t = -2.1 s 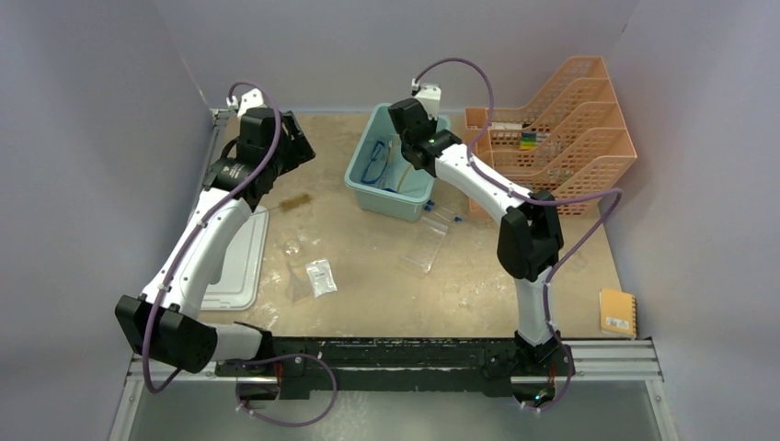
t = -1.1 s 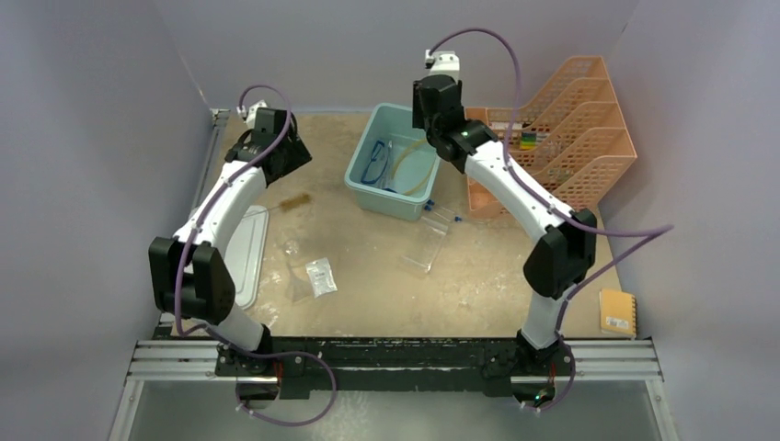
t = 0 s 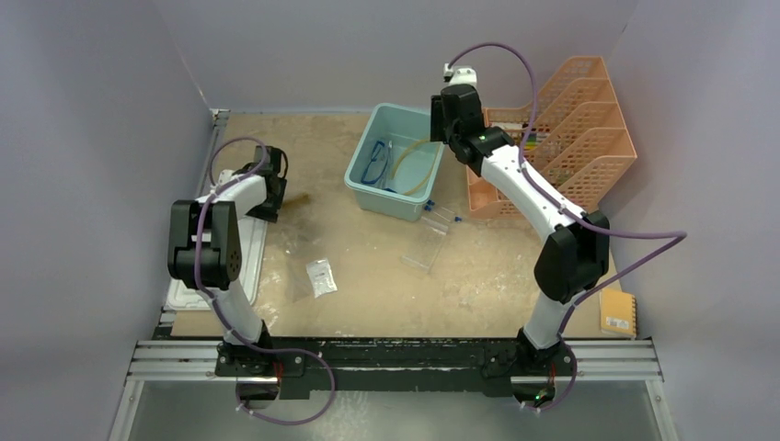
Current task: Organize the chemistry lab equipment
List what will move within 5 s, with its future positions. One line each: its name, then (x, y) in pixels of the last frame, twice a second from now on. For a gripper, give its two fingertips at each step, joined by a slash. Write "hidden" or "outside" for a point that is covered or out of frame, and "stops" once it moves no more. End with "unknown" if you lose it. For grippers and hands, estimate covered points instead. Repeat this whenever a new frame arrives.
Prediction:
brown test tube brush: (288, 205) (287, 204) (301, 199) (338, 188) (375, 177) (395, 174) (387, 176) stops
robot's left gripper: (270, 215)/(276, 193) (271, 203)/(272, 200) (270, 186)/(271, 185) (321, 109)/(323, 109) (402, 121)/(403, 121) (400, 162)/(401, 162) (392, 157)/(398, 159) (363, 131)/(379, 133) (279, 201)/(312, 196) (269, 241)/(300, 230) (274, 241)/(295, 233)
robot's right gripper: (440, 125)/(460, 124) (458, 123)/(478, 123) (464, 120)/(484, 121) (467, 123)/(487, 125) (470, 131)/(490, 134) (468, 138)/(488, 142) (463, 140)/(482, 144) (457, 147)/(477, 149) (450, 150)/(476, 153) (444, 152)/(470, 155) (445, 154)/(470, 157)

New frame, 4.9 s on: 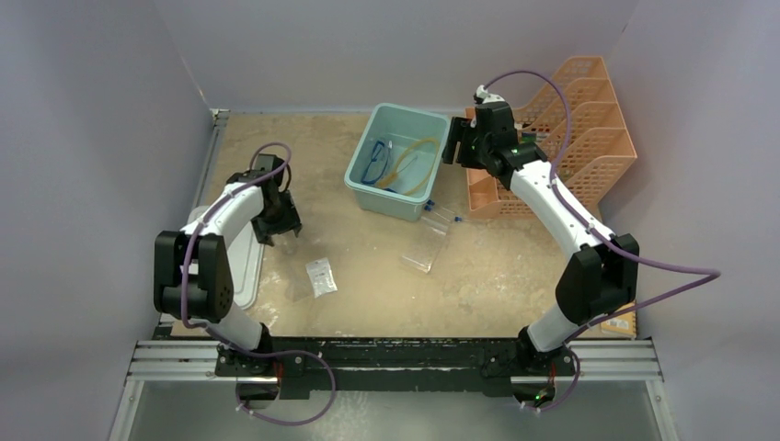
teal plastic bin: (397, 161) (397, 161) (397, 161) (397, 161) (397, 161) (397, 161) (397, 161) (397, 161) (397, 161) (392, 159) (381, 156)
yellow rubber tubing: (416, 166) (416, 166) (416, 166) (416, 166) (416, 166) (416, 166) (416, 166) (416, 166) (415, 165) (410, 164) (399, 161)
small clear glass vessel: (289, 244) (291, 199) (371, 154) (396, 166) (399, 183) (398, 186) (397, 186) (397, 186) (397, 186) (394, 183) (386, 180)
blue safety glasses: (377, 162) (377, 162) (377, 162) (377, 162) (377, 162) (377, 162) (377, 162) (377, 162) (376, 162) (370, 162) (361, 161)
robot's left gripper: (274, 242)/(295, 235) (280, 194)/(301, 187) (351, 155)/(370, 153) (392, 163)/(411, 163) (392, 185)/(411, 187) (390, 189)/(409, 191) (389, 186)/(415, 187) (379, 155)/(407, 154) (321, 156)/(347, 151) (283, 206)/(303, 200) (274, 253)/(298, 243)
robot's right gripper: (445, 154)/(470, 157) (445, 149)/(469, 153) (451, 152)/(476, 159) (459, 159)/(482, 168) (459, 159)/(482, 168) (459, 161)/(483, 169) (460, 163)/(483, 171) (460, 164)/(482, 170) (447, 170)/(465, 173) (437, 159)/(453, 161) (427, 159)/(444, 161)

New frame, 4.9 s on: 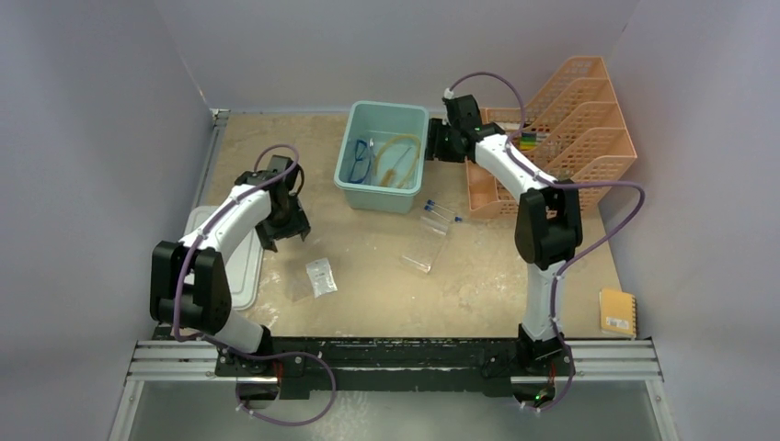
clear plastic funnel: (296, 284) (296, 284) (298, 248) (311, 198) (358, 143) (388, 150) (400, 158) stops
robot's left gripper: (277, 248)/(301, 239) (279, 275)/(292, 268) (290, 270)/(292, 269) (299, 180)/(301, 179) (361, 118)/(363, 118) (396, 130)/(398, 129) (402, 138)/(405, 138) (391, 138)/(405, 136) (338, 138)/(365, 134) (288, 227)/(318, 218) (298, 269)/(320, 258)
robot's right gripper: (425, 157)/(442, 159) (447, 159)/(465, 163) (448, 162)/(467, 166) (438, 150)/(457, 154) (446, 153)/(466, 158) (452, 160)/(474, 165) (454, 168)/(476, 171) (458, 166)/(481, 170) (456, 178)/(479, 183) (453, 188)/(472, 194) (419, 214)/(442, 216)

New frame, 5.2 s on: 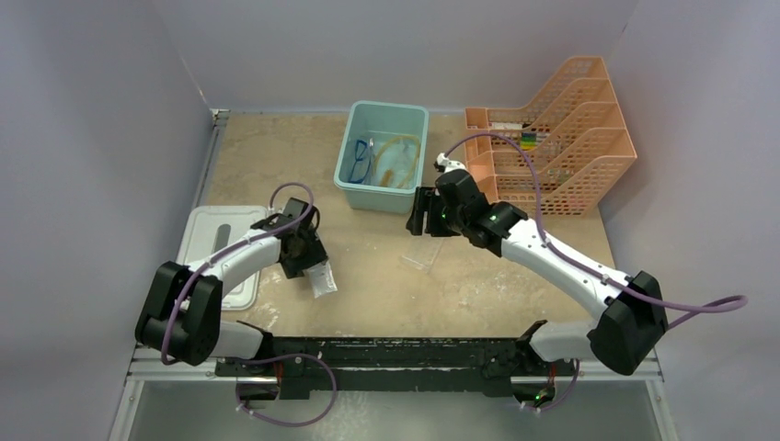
small white packet: (321, 278) (321, 278) (333, 274) (339, 274) (341, 274) (342, 273) (348, 242) (365, 185) (388, 169) (385, 167) (379, 163)
robot's left gripper: (303, 272)/(322, 262) (304, 273)/(312, 269) (312, 270)/(313, 269) (323, 270)/(326, 269) (281, 246)/(289, 240) (267, 241)/(277, 233) (266, 233)/(278, 224) (276, 210)/(288, 201) (288, 212)/(300, 204) (289, 215)/(302, 206) (293, 212)/(310, 201)
robot's right gripper: (408, 225)/(431, 225) (398, 232)/(421, 230) (393, 234)/(416, 231) (349, 269)/(368, 260) (337, 278)/(356, 268) (342, 273)/(347, 271) (346, 260)/(346, 260) (384, 157)/(385, 157) (393, 153)/(395, 153) (392, 151)/(401, 150) (390, 142)/(407, 140)

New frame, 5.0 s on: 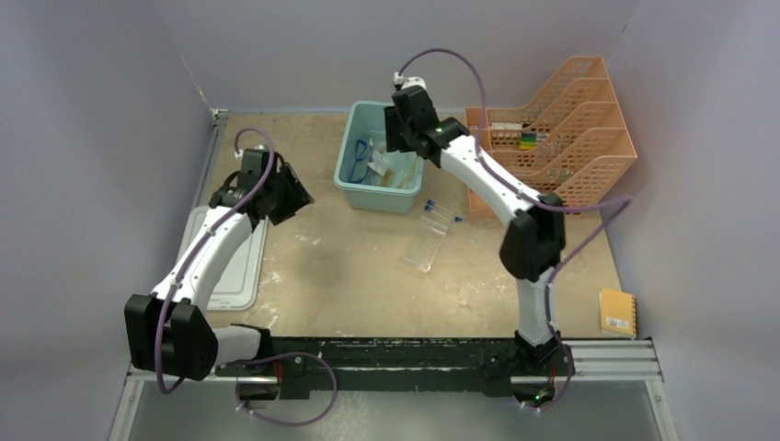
white bin lid: (218, 257) (218, 257) (218, 257) (226, 257) (234, 256) (241, 256) (245, 255) (247, 258) (256, 254) (273, 246) (288, 241)
robot's left gripper: (294, 211)/(312, 200) (301, 198)/(322, 187) (267, 222)/(292, 208) (244, 238)/(272, 221) (254, 235)/(271, 223) (273, 231)/(280, 224) (276, 236)/(296, 225) (280, 241)/(285, 239) (285, 226)/(287, 224) (298, 211)/(300, 210) (311, 209)/(312, 208)
robot's right gripper: (392, 141)/(410, 139) (441, 180)/(465, 184) (448, 223)/(469, 230) (448, 216)/(469, 223) (449, 215)/(470, 220) (451, 204)/(471, 209) (452, 202)/(472, 206) (449, 203)/(467, 207) (441, 188)/(460, 193) (375, 206)/(399, 200) (335, 237)/(357, 226)

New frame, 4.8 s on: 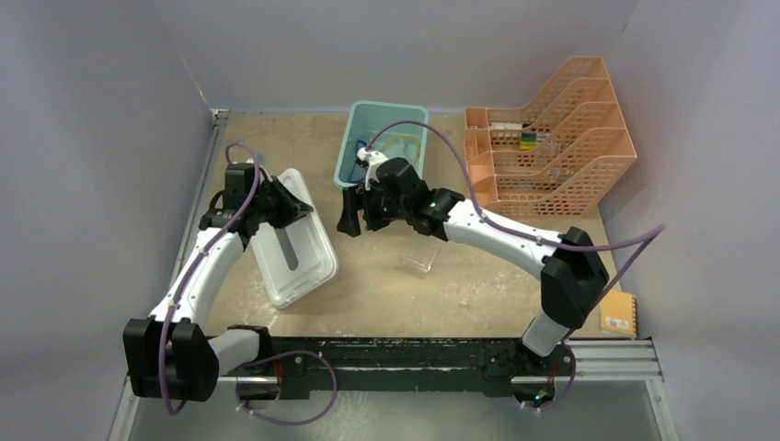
white bin lid: (285, 241) (290, 241) (291, 240) (305, 218) (357, 137) (382, 126) (387, 134) (395, 135) (390, 140) stops
robot's left gripper: (308, 210)/(310, 208) (314, 211)/(315, 209) (314, 209)/(315, 208) (293, 184)/(313, 167) (288, 153)/(309, 137) (303, 166)/(323, 147) (313, 162)/(332, 144) (316, 157)/(335, 139) (319, 158)/(338, 141) (320, 157)/(339, 140) (328, 148)/(350, 132)
robot's right gripper: (340, 226)/(363, 216) (325, 242)/(344, 233) (323, 244)/(326, 243) (326, 229)/(329, 228) (379, 145)/(381, 146) (407, 131)/(409, 134) (410, 137)/(414, 147) (419, 135)/(434, 151) (420, 154)/(433, 164) (420, 152)/(436, 162) (427, 148)/(442, 153)

